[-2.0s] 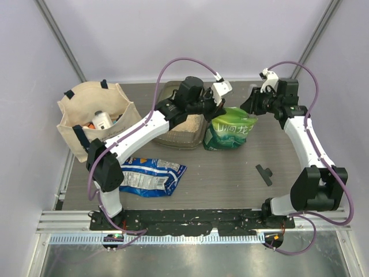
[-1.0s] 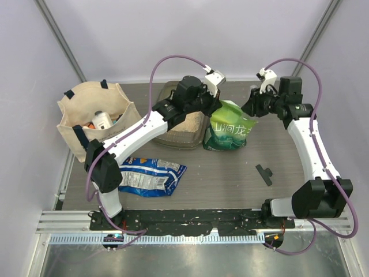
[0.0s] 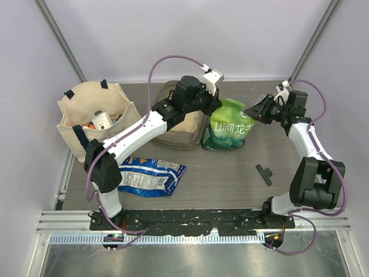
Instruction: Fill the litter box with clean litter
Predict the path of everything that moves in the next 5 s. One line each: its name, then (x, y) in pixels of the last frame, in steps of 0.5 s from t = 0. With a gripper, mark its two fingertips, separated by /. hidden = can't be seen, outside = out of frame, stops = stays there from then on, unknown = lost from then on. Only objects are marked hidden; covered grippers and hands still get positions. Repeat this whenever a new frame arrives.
clear plastic scoop: (247, 113) (255, 114) (267, 108) (266, 93) (266, 77) (237, 80) (207, 84) (222, 100) (276, 127) (255, 153) (251, 161)
robot's left gripper: (221, 103)/(221, 103) (224, 105)/(224, 105) (222, 103)/(222, 103) (221, 103)/(221, 103) (203, 94)/(211, 102) (171, 95)/(184, 106) (163, 97)/(176, 108) (177, 102)/(187, 113) (204, 103)/(211, 116) (221, 104)/(227, 117) (225, 102)/(230, 113)
robot's right gripper: (246, 112)/(249, 114) (264, 108)/(265, 112) (281, 100)/(282, 103) (279, 99)/(278, 103) (280, 70)/(279, 74) (217, 63)/(218, 65) (188, 82)/(191, 81) (228, 54)/(233, 53) (278, 113)/(283, 115) (253, 149)/(256, 150) (254, 131)/(265, 135)

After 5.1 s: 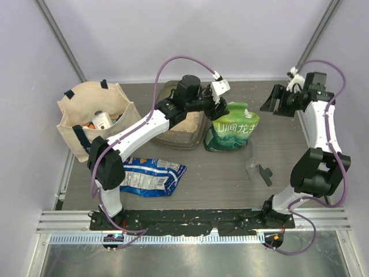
robot's left gripper: (226, 102)/(230, 112) (229, 110)/(230, 111) (229, 110)/(229, 110) (229, 110)/(229, 110) (228, 110)/(228, 110) (228, 109)/(228, 109) (226, 109)/(226, 109) (227, 109)/(227, 110) (226, 110)/(226, 110) (226, 110)/(226, 110) (217, 110)/(217, 110)
robot's right gripper: (260, 110)/(272, 113) (240, 111)/(253, 110) (248, 111)/(261, 110) (243, 119)/(255, 118) (247, 107)/(261, 104) (244, 119)/(257, 117) (247, 118)/(255, 115) (261, 110)/(263, 109) (257, 107)/(268, 105) (254, 115)/(258, 115) (252, 119)/(252, 119)

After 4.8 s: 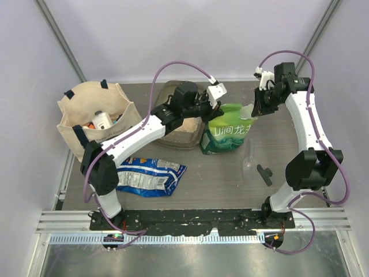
green litter bag: (227, 129) (224, 133) stops
robot's left gripper: (223, 112)/(223, 112) (216, 114)/(216, 114) (215, 115)/(216, 115) (215, 115)/(215, 115) (215, 115)/(215, 115) (195, 55)/(203, 63) (223, 97)/(223, 97) (242, 116)/(242, 116) (241, 122)/(241, 122) (239, 113)/(239, 113) (208, 86)/(214, 93)
robot's right gripper: (254, 115)/(254, 115) (248, 125)/(257, 124) (255, 144)/(260, 134) (243, 143)/(248, 135) (236, 135)/(239, 132) (237, 133)/(238, 132) (238, 132)/(238, 131) (238, 131)/(238, 130) (238, 132)/(240, 131) (247, 130)/(258, 126) (249, 136)/(259, 128)

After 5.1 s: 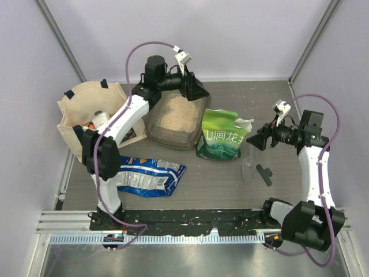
robot's left gripper: (204, 86)/(210, 94) (196, 100)/(203, 110) (195, 103)/(202, 112) (196, 107)/(201, 116) (196, 109)/(202, 118) (196, 110)/(201, 119) (196, 112)/(202, 121) (196, 113)/(201, 123) (202, 116)/(206, 127) (212, 115)/(217, 125) (214, 117)/(216, 119)
robot's right gripper: (247, 139)/(257, 131) (242, 136)/(251, 129) (238, 136)/(246, 127) (238, 132)/(245, 122) (242, 128)/(250, 118) (240, 129)/(246, 119) (237, 129)/(241, 121) (235, 126)/(238, 121) (235, 125)/(237, 122) stops

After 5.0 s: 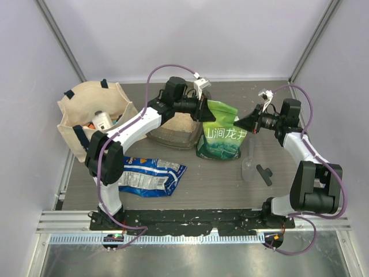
green litter bag: (221, 132) (222, 133) (223, 135) (223, 135) (223, 136) (223, 139) (223, 138) (223, 138) (223, 141) (223, 143) (223, 144)
robot's left gripper: (214, 118)/(215, 119) (211, 122)/(211, 122) (205, 123)/(208, 122) (213, 125)/(214, 125) (212, 126)/(212, 125) (211, 129)/(212, 128) (203, 104)/(206, 116) (225, 122)/(218, 139) (225, 128)/(220, 140) (224, 131)/(222, 138) (222, 135)/(221, 138)
robot's right gripper: (235, 123)/(235, 123) (236, 128)/(236, 128) (238, 132)/(238, 132) stops

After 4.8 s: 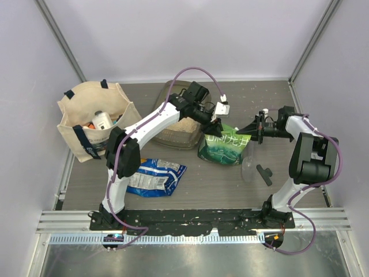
robot's left gripper: (222, 134)/(222, 137) (219, 136)/(219, 138) (220, 136)/(220, 137) (220, 135)/(220, 136) (219, 134)/(220, 134) (219, 133)/(219, 134) (217, 132)/(217, 135) (213, 134)/(213, 134) (223, 131)/(223, 137) (232, 138)/(232, 139) (232, 137)/(232, 137)
robot's right gripper: (237, 133)/(237, 133) (254, 108)/(256, 113) (235, 135)/(241, 121) (229, 141)/(231, 126) (230, 144)/(230, 131) (231, 140)/(233, 131) (232, 139)/(234, 135) (233, 136)/(234, 134) (234, 135)/(234, 134) (236, 137)/(236, 136) (256, 124)/(263, 120)

